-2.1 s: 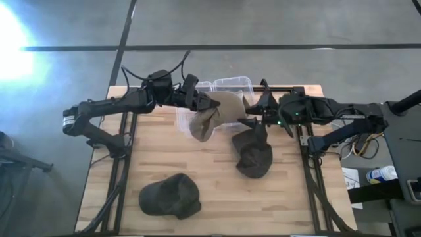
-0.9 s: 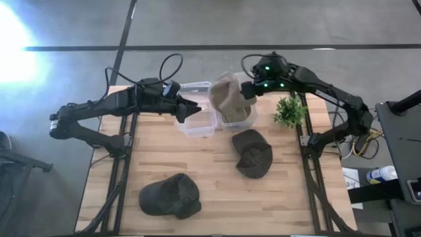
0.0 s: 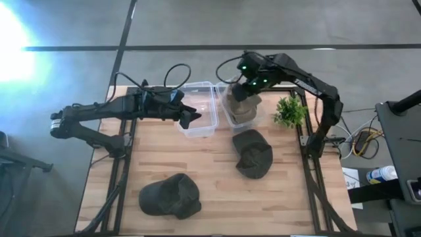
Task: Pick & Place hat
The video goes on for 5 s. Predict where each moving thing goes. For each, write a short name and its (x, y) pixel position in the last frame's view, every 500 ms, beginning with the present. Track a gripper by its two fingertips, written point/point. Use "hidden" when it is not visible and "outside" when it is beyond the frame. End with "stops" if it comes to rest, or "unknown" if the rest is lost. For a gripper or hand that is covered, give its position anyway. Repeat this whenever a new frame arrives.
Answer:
tan cap: (241, 104) (237, 108) (232, 109) stops
black cap: (171, 197) (171, 197) (171, 197) (171, 197) (171, 197) (171, 196) (172, 196) (172, 196) (173, 195) (176, 194) (179, 193)
clear plastic bin: (197, 109) (195, 109) (189, 110) stops
clear plastic bin: (239, 103) (237, 104) (231, 105) stops
robot's left gripper: (195, 109)/(200, 114) (195, 110)/(200, 114) (192, 111)/(197, 115) (188, 110)/(192, 115) (166, 148)/(167, 157) (151, 176)/(156, 182) (168, 177)/(173, 180) (178, 179)/(182, 183) (149, 195)/(153, 202) (138, 194)/(145, 197) (144, 201)/(150, 204)
robot's right gripper: (245, 94)/(245, 93) (229, 114)/(229, 114) (224, 117)/(224, 117) (226, 110)/(230, 107) (233, 116)/(237, 111) (216, 157)/(218, 151) (204, 175)/(207, 169) (191, 194)/(193, 188) (180, 204)/(182, 199) (185, 200)/(188, 196) (185, 200)/(188, 196)

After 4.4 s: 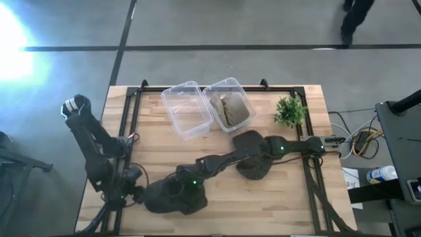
black cap: (176, 194) (178, 194) (181, 193) (184, 194) (181, 167) (177, 128) (177, 95) (185, 102) (187, 111) (193, 117) (192, 124)
clear plastic bin: (187, 110) (187, 110) (187, 110) (187, 110) (187, 110) (187, 110) (187, 110) (187, 110) (186, 112) (192, 113) (191, 120)
robot's left gripper: (138, 192)/(144, 197) (145, 200)/(151, 203) (153, 196)/(158, 198) (164, 194)/(165, 195) (166, 188)/(166, 188) (157, 145)/(157, 145) (172, 110)/(172, 110) (169, 110)/(169, 110) (187, 114)/(188, 114) (192, 119)/(192, 119) (181, 119)/(184, 119)
robot's right gripper: (185, 201)/(188, 196) (185, 199)/(188, 196) (186, 200)/(188, 197) (184, 200)/(187, 197) (191, 188)/(193, 183) (218, 126)/(222, 121) (247, 128)/(252, 124) (255, 131)/(260, 129) (256, 132)/(261, 130) (256, 150)/(259, 148) (256, 158)/(259, 156)

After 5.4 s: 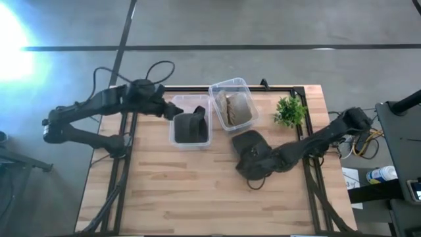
black cap: (253, 155) (232, 174) (227, 199) (227, 199) (228, 198) (233, 193) (235, 185) (220, 160) (203, 138) (191, 124) (195, 124)
robot's left gripper: (178, 108)/(183, 110) (182, 159)/(186, 163) (190, 182)/(190, 188) (197, 195)/(194, 203) (205, 201)/(201, 208) (216, 194)/(215, 196) (213, 193)/(213, 194) (206, 164)/(206, 165) (171, 126)/(171, 126) (175, 121)/(176, 121) (185, 116)/(186, 115)
robot's right gripper: (250, 166)/(255, 163) (228, 195)/(231, 192) (237, 220)/(237, 216) (238, 213)/(239, 209) (239, 213)/(240, 208) (239, 213)/(240, 209) (238, 191)/(239, 186) (250, 152)/(252, 148) (244, 157)/(247, 153) (239, 161)/(242, 157) (240, 160)/(243, 156)

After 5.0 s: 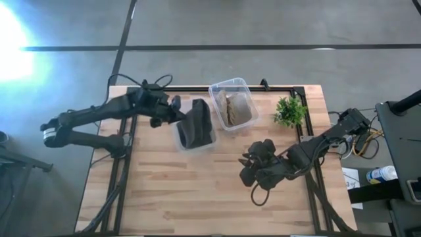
black cap: (194, 130) (195, 134) (195, 136) (194, 137) stops
black cap: (195, 124) (197, 130) (195, 132) (195, 134) stops
clear plastic bin: (193, 126) (195, 130) (194, 133) stops
robot's left gripper: (185, 116)/(186, 115) (190, 123)/(190, 123) (181, 126)/(184, 124) (177, 116)/(181, 119) (175, 123)/(177, 130) (161, 116)/(160, 126) (157, 124)/(156, 133) (146, 129)/(143, 138) (155, 130)/(152, 138) (156, 129)/(153, 135) (150, 126)/(146, 132)
robot's right gripper: (240, 160)/(243, 156) (237, 148)/(240, 145) (208, 130)/(210, 127) (192, 129)/(195, 127) (191, 136)/(193, 132) (191, 133)/(192, 128) (233, 134)/(235, 130) (273, 136)/(275, 132) (281, 138)/(281, 134) (281, 139)/(280, 135) (266, 146)/(266, 142)

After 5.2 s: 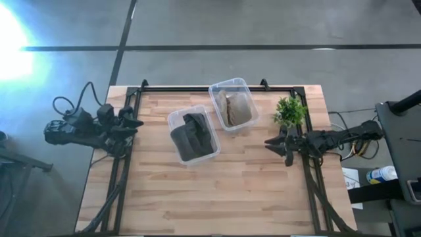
robot's left gripper: (150, 126)/(146, 132) (154, 130)/(151, 136) (167, 138)/(166, 143) (166, 132)/(166, 137) (166, 133)/(166, 139) (167, 135)/(166, 143) stops
robot's right gripper: (265, 146)/(265, 143) (266, 131)/(266, 128) (268, 124)/(269, 121) (269, 118)/(270, 116) (269, 118)/(270, 116) (268, 119)/(270, 116) (268, 119)/(270, 116) (269, 119)/(270, 116) (269, 148)/(268, 143) stops

